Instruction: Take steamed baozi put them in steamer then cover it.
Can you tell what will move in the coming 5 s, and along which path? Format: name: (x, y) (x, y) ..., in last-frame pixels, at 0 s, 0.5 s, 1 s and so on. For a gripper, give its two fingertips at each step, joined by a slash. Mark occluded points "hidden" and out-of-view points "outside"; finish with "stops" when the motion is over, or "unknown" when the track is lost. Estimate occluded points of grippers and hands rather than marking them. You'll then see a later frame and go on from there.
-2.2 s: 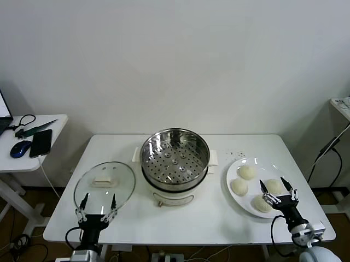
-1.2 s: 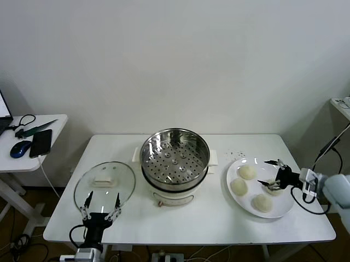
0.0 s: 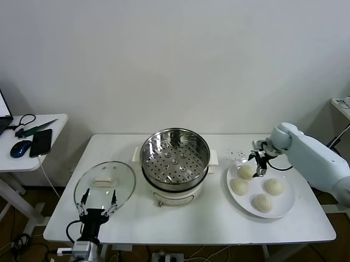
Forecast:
white baozi: (247, 172) (245, 172) (245, 171) (237, 151) (219, 125) (187, 124) (177, 142) (176, 149) stops
robot's left gripper: (89, 189)/(114, 190) (88, 190)/(114, 191) (89, 191)/(114, 192) (89, 192)/(114, 193) (91, 195)/(116, 197) (92, 195)/(117, 197) (91, 196)/(116, 197) stops
robot's right gripper: (249, 162)/(253, 179) (247, 165)/(251, 181) (247, 166)/(250, 179) (237, 142)/(243, 155) (205, 114)/(218, 124) (174, 124)/(191, 128) (169, 144)/(185, 145) (166, 150)/(185, 151) (172, 139)/(191, 140) (202, 129)/(216, 144) (238, 158)/(245, 177)

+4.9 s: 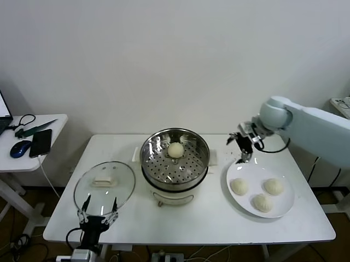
white baozi: (239, 187) (239, 187) (239, 187) (239, 185) (238, 177) (231, 147) (200, 128) (182, 143) (164, 159) (160, 162) (161, 163)
robot's left gripper: (90, 196)/(115, 197) (88, 199)/(113, 200) (90, 200)/(114, 202) (90, 201)/(115, 203) (90, 202)/(115, 204) (94, 203)/(119, 205) stops
robot's right gripper: (234, 152)/(241, 171) (245, 176)/(250, 194) (241, 179)/(244, 197) (239, 180)/(241, 195) (242, 173)/(244, 187) (231, 133)/(232, 148) (192, 122)/(193, 137) (167, 144)/(169, 159) (162, 155)/(165, 170) (162, 154)/(165, 172) (180, 140)/(184, 158)

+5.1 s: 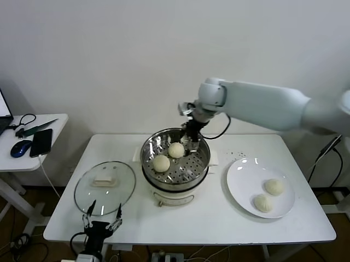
white baozi: (263, 203) (263, 203) (263, 203) (263, 203) (263, 202) (260, 186) (237, 164) (202, 147) (185, 163) (181, 171) (179, 174)
robot's right gripper: (189, 137)/(193, 156) (236, 153)/(242, 173) (259, 183)/(265, 203) (265, 192)/(270, 212) (262, 195)/(267, 213) (259, 183)/(265, 199) (232, 139)/(245, 150) (191, 139)/(208, 144) (174, 165)/(192, 165) (171, 177)/(189, 175) (172, 168)/(193, 167)

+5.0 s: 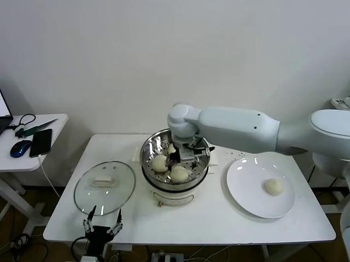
white baozi: (274, 187) (274, 187) (274, 187) (274, 187) (274, 187) (274, 187) (272, 185) (260, 164) (227, 135) (204, 135) (194, 151)
robot's right gripper: (172, 168)/(193, 167) (190, 137)/(209, 148) (239, 141)/(248, 160) (267, 164)/(272, 183) (276, 175)/(279, 194) (274, 178)/(278, 196) (273, 180)/(276, 196) (263, 161)/(265, 175) (227, 123)/(228, 138) (195, 130)/(197, 145) (193, 146)/(196, 161)

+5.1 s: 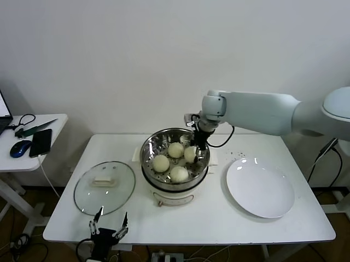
robot's left gripper: (103, 207)/(126, 212) (102, 209)/(126, 213) (101, 209)/(125, 213) (98, 206)/(122, 210) (95, 199)/(120, 202) (86, 185)/(110, 192) (91, 178)/(102, 192) (101, 175)/(103, 189) (102, 169)/(103, 182) (102, 164)/(104, 177) (104, 166)/(105, 174)
robot's right gripper: (193, 148)/(196, 163) (192, 151)/(196, 168) (193, 146)/(197, 164) (191, 131)/(192, 149) (199, 117)/(191, 135) (222, 115)/(208, 129) (241, 132)/(224, 141) (257, 158)/(239, 163) (262, 166)/(243, 171) (263, 170)/(244, 175) (261, 172)/(242, 177)

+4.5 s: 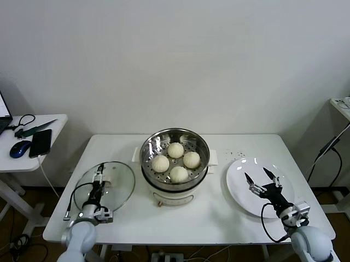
glass lid with white handle: (104, 188) (102, 188) (98, 187) (86, 184) (105, 174) (132, 161) (159, 149) (170, 149) (177, 153) stops
robot's left gripper: (102, 164)/(104, 177) (104, 166)/(105, 174) (102, 169)/(103, 170) (90, 164)/(90, 166) (78, 152)/(79, 153) (109, 134)/(109, 136) (154, 126)/(154, 128) (179, 128)/(179, 129) (178, 131)/(178, 132) (176, 133)/(176, 135) (176, 134)/(176, 136)
robot's right gripper: (263, 170)/(244, 175) (261, 172)/(242, 177) (259, 171)/(241, 177) (261, 170)/(243, 175) (263, 168)/(244, 174) (264, 167)/(246, 173) (268, 169)/(250, 175) stops

